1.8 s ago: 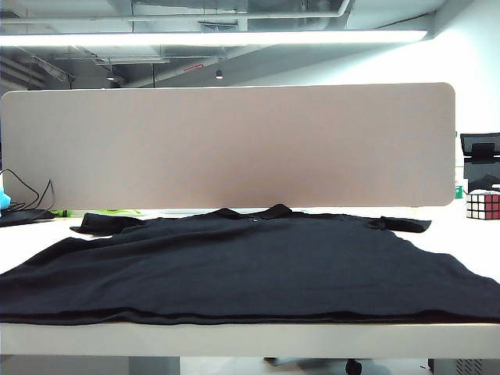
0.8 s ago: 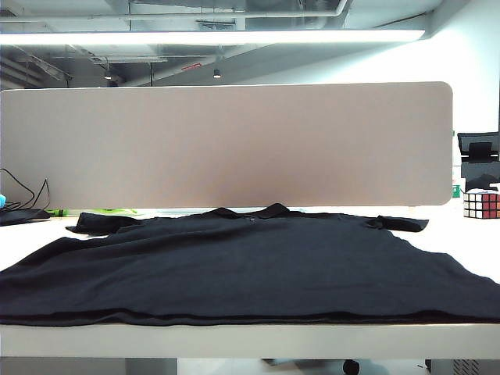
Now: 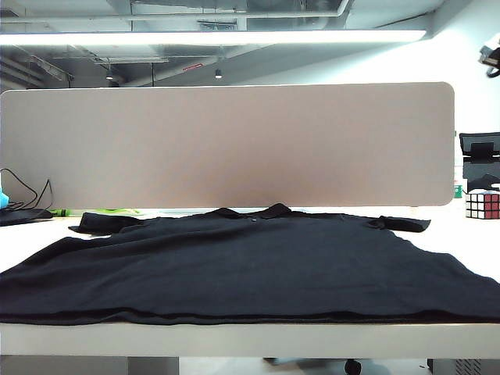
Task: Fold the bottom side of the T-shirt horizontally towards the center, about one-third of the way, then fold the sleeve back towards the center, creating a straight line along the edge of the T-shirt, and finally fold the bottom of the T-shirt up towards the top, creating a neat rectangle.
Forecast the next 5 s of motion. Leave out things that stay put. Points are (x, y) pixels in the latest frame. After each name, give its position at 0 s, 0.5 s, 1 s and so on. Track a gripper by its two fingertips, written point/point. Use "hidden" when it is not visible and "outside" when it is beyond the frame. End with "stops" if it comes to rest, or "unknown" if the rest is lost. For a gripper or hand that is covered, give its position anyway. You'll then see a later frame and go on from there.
black polo T-shirt: (252, 270) (252, 270) (252, 270) (252, 270) (252, 270) (252, 270) (252, 270) (251, 270) (250, 270) (250, 277) (249, 249)
robot's right gripper: outside outside outside outside outside outside outside (481, 283)/outside (498, 299)/outside outside outside

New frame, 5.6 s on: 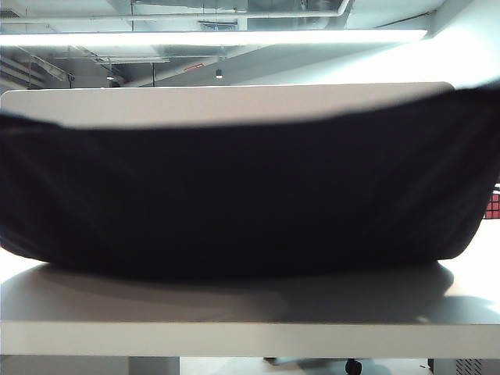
black polo T-shirt: (248, 194) (230, 216) (238, 230) (242, 241) stops
robot's left gripper: outside (55, 147)/(58, 145) (91, 188)/(93, 186) (49, 187)/(87, 164) (32, 211)/(69, 188) (27, 239)/(65, 215) (35, 240)/(72, 216) (68, 237)/(103, 216) (74, 237)/(93, 226) (104, 198)/(107, 197) (195, 211)/(197, 210)
robot's right gripper: outside (420, 145)/(422, 146) (406, 186)/(407, 187) (425, 151)/(472, 173) (461, 184)/(496, 204) (441, 191)/(477, 212) (440, 214)/(477, 235) (425, 216)/(458, 234) (433, 233)/(435, 234) (409, 192)/(410, 192) (303, 202)/(304, 203)

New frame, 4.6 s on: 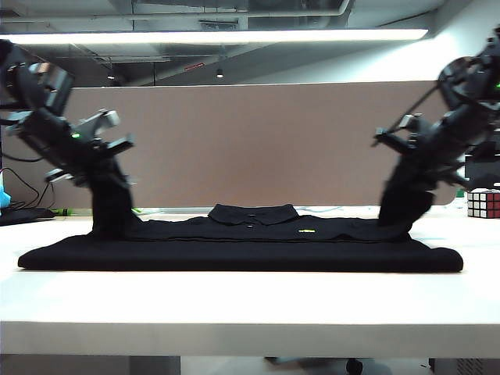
black polo T-shirt: (245, 239) (242, 244) (241, 245) (241, 245) (241, 245) (241, 245) (241, 245) (241, 245) (241, 245) (241, 244) (239, 231)
robot's left gripper: (125, 188)/(128, 187) (193, 229)/(194, 228) (143, 182)/(158, 179) (21, 210)/(47, 192) outside/(16, 230) outside/(19, 229) outside/(31, 242) (20, 275)/(50, 258) (35, 273)/(64, 256) (48, 270)/(52, 268) (26, 220)/(30, 217)
robot's right gripper: (387, 191)/(388, 192) (289, 213)/(290, 214) (285, 159)/(312, 178) (352, 88)/(385, 120) (400, 150)/(439, 191) (431, 203)/(478, 248) (447, 240)/(494, 275) (437, 242)/(482, 277) (421, 245)/(457, 274) (442, 267)/(444, 268) (458, 199)/(460, 200)

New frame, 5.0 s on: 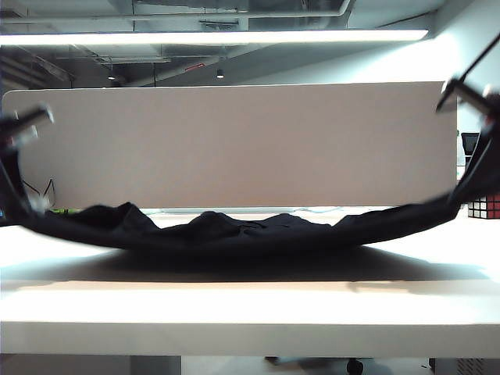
black polo T-shirt: (239, 233) (249, 170) (246, 194) (247, 212) (252, 234) stops
robot's left gripper: (26, 225)/(30, 222) outside (67, 139)/(70, 137) (106, 171)/(108, 169) (105, 165)/(127, 151) (96, 124)/(97, 123) (40, 34)/(42, 32) outside outside outside outside
robot's right gripper: (457, 204)/(459, 205) (498, 81)/outside (417, 116)/(419, 117) (387, 173)/(388, 174) (377, 135)/(412, 161) (412, 115)/(414, 117) (449, 10)/(450, 11) outside outside outside outside

